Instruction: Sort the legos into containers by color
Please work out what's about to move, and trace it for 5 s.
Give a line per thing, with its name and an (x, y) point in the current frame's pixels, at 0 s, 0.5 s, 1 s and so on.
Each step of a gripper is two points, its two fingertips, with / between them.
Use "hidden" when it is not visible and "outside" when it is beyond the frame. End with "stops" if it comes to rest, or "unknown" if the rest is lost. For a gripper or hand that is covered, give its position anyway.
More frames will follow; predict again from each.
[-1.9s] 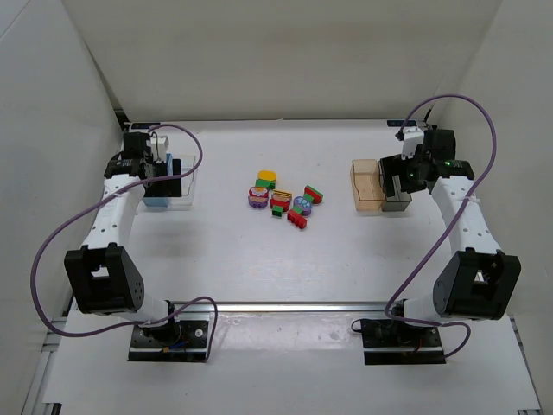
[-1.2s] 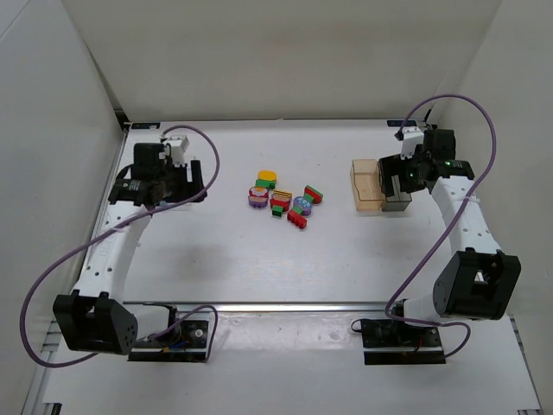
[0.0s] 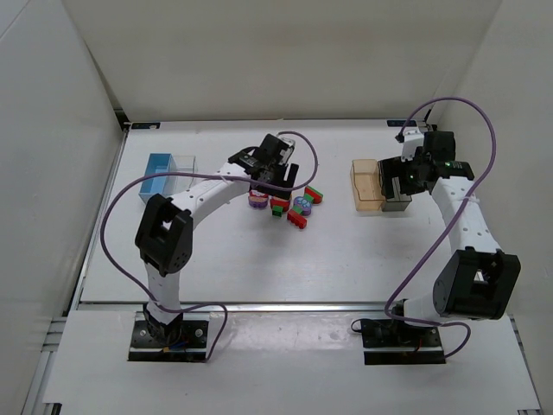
red curved lego brick: (280, 204) hidden hidden hidden hidden (284, 202) (278, 190) (279, 185) stops
purple lego brick with tan print: (281, 199) hidden hidden hidden hidden hidden (281, 181) (283, 180) (285, 180) stops
robot's left gripper: (263, 188)/(286, 195) (274, 200)/(293, 205) (270, 207)/(288, 210) (265, 210)/(282, 214) (270, 207)/(285, 210) (273, 207)/(283, 210) (264, 194)/(273, 199) (267, 185)/(275, 194) (270, 184)/(277, 192) stops
robot's right gripper: (383, 192)/(411, 186) (383, 192)/(411, 186) (385, 194)/(413, 188) (384, 195)/(412, 189) (384, 196)/(412, 190) (382, 197)/(409, 190) (358, 179)/(378, 177) (308, 166)/(319, 165) (291, 174)/(300, 175) (288, 172)/(292, 173) (288, 173)/(290, 174)

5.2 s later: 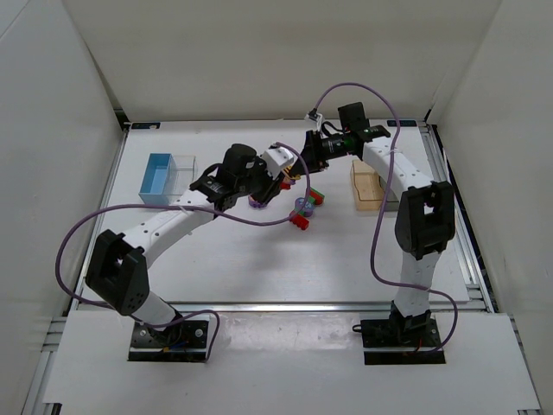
red curved lego brick: (283, 184) (314, 154) (339, 159) (366, 161) (360, 161) (355, 160) (355, 160) (349, 162) (320, 162) (282, 164) (276, 162)
purple lego brick with tan print: (288, 178) (319, 149) (344, 155) (372, 158) (366, 158) (361, 156) (361, 157) (355, 158) (325, 157) (287, 158) (280, 156)
yellow lego brick with black stripes: (292, 173) (325, 144) (350, 150) (378, 153) (372, 153) (367, 152) (367, 152) (361, 153) (331, 151) (292, 152) (285, 150)
robot's left gripper: (272, 183)/(280, 192) (268, 200)/(275, 208) (289, 175)/(297, 182) (231, 156)/(242, 157) (175, 172)/(186, 170) (157, 173)/(168, 171) (150, 177)/(161, 174) (149, 177)/(167, 173) (219, 143)/(223, 142) (257, 158)/(256, 157) (271, 163)/(269, 162)
robot's right gripper: (289, 173)/(292, 174) (323, 148)/(326, 149) (351, 155)/(355, 156) (377, 156)/(383, 157) (368, 154)/(374, 155) (365, 155)/(371, 156) (365, 156)/(370, 156) (362, 157)/(368, 157) (328, 154)/(330, 155) (291, 155)/(290, 157) (287, 151)/(286, 154)

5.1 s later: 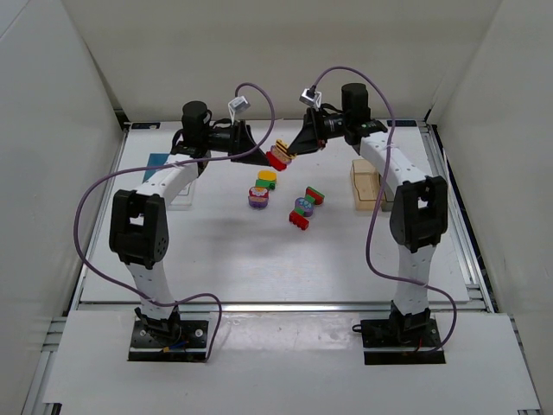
red curved lego brick: (276, 162) (269, 171) (266, 182) (247, 178) (238, 171) (237, 173) (250, 175) (264, 175) (271, 175) stops
purple lego brick with tan print: (280, 156) (274, 164) (270, 175) (251, 171) (242, 165) (241, 167) (254, 169) (268, 168) (275, 169) stops
yellow lego brick with black stripes: (285, 150) (282, 152) (300, 145) (342, 156) (359, 178) (366, 189) (368, 195) stops
robot's left gripper: (271, 163)/(269, 162) (272, 162)/(270, 161) (269, 180)/(268, 179) (242, 168)/(249, 171) (233, 167)/(241, 168) (232, 166)/(240, 168) (252, 164)/(256, 166) (265, 172)/(265, 173) (270, 166)/(270, 167) (274, 168)/(274, 169) (275, 167)/(274, 168)
robot's right gripper: (285, 152)/(285, 154) (280, 155)/(279, 157) (300, 144)/(300, 145) (344, 158)/(350, 157) (363, 185)/(371, 184) (363, 185)/(380, 183) (336, 167)/(346, 164) (310, 155)/(309, 155) (286, 167)/(284, 167) (278, 167)/(276, 167) (275, 171)/(274, 171)

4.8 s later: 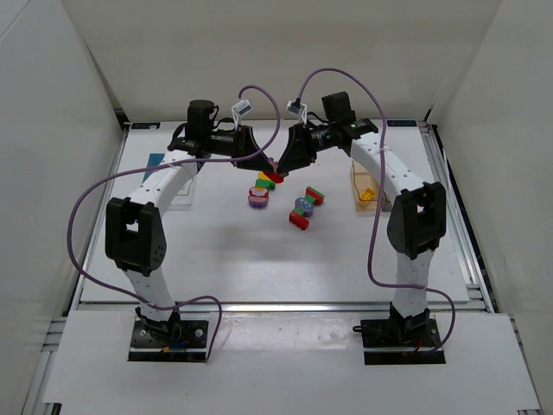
red curved lego brick: (274, 176) (274, 176) (273, 174) (274, 174) (276, 176) (279, 177) (282, 177) (286, 176) (290, 178) (289, 179) (292, 169)
purple lego brick with tan print: (278, 169) (278, 169) (278, 167) (278, 167) (279, 168) (279, 170) (280, 169) (284, 168) (288, 170) (288, 171) (293, 162)
robot's left gripper: (275, 168)/(274, 169) (275, 167)/(274, 169) (275, 167)/(275, 169) (274, 169)/(274, 170) (278, 176)/(279, 177) (279, 177)/(279, 179) (275, 175)/(275, 176) (280, 181)/(280, 182) (284, 179)/(284, 181) (284, 180)/(284, 181) (276, 177)/(281, 181)
robot's right gripper: (276, 171)/(274, 170) (275, 171)/(274, 171) (275, 169)/(274, 169) (275, 169)/(274, 169) (286, 162)/(286, 162) (290, 162)/(289, 162) (300, 159)/(301, 157) (289, 168)/(289, 163) (284, 173)/(284, 169) stops

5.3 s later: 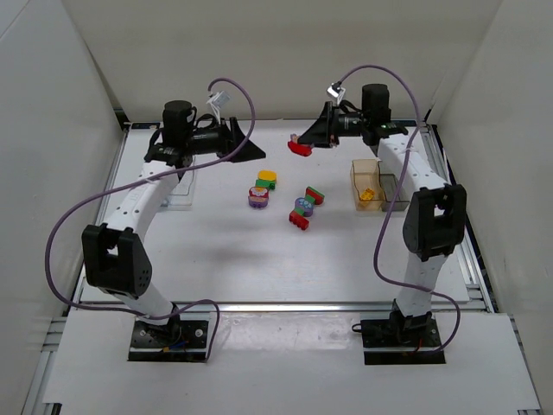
red curved lego brick: (300, 149) (283, 130) (283, 123) (271, 124) (265, 125) (266, 126) (265, 131) (261, 142) (219, 157) (184, 165) (179, 174)
purple lego brick with tan print: (302, 142) (288, 125) (288, 117) (275, 117) (269, 117) (269, 116) (286, 113) (323, 107) (364, 135) (376, 145) (379, 147)
robot's left gripper: (255, 152)/(266, 154) (261, 142)/(268, 137) (266, 128)/(271, 121) (269, 127)/(271, 120) (270, 127)/(270, 122) (269, 127)/(270, 123) (271, 138)/(271, 135) (266, 143)/(269, 141) (209, 157)/(220, 156) (177, 165)/(189, 164) (171, 170)/(182, 169)
robot's right gripper: (296, 141)/(299, 144) (282, 120)/(286, 125) (282, 113)/(285, 119) (265, 110)/(268, 115) (262, 114)/(264, 119) (263, 113)/(265, 117) (283, 94)/(286, 98) (310, 100)/(314, 103) (359, 140)/(366, 139) (374, 147)/(382, 146) (377, 147)/(385, 147)

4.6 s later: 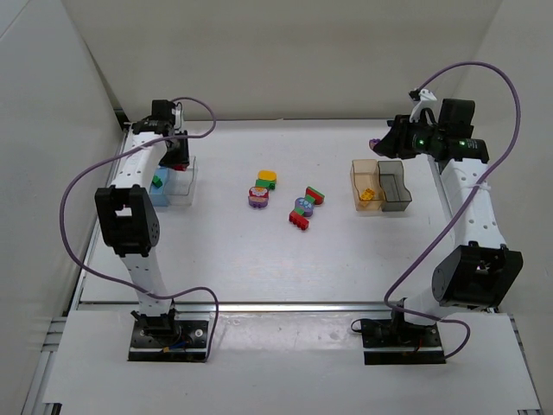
red curved lego brick: (178, 167) (180, 176) (181, 184) (181, 191) stops
purple lego brick with tan print: (378, 146) (380, 147) (384, 150) (401, 163) hidden hidden (392, 191) (391, 191) (391, 191) hidden hidden
robot's left gripper: (174, 167)/(186, 166) (171, 171)/(182, 170) (171, 172)/(196, 170) (209, 120)/(232, 123) (218, 130)/(240, 131) (218, 130)/(240, 131) (230, 137)/(247, 140) (237, 157)/(251, 162) (223, 154)/(237, 154) (217, 154)/(231, 151) (216, 156)/(230, 152)
robot's right gripper: (375, 147)/(383, 146) (376, 148)/(384, 147) (376, 149)/(384, 148) (396, 167)/(404, 167) (395, 178)/(403, 178) (384, 178)/(402, 176) (373, 154)/(389, 145) (323, 190)/(321, 170) (321, 188)/(314, 173) (311, 200)/(303, 187) (310, 207)/(302, 197)

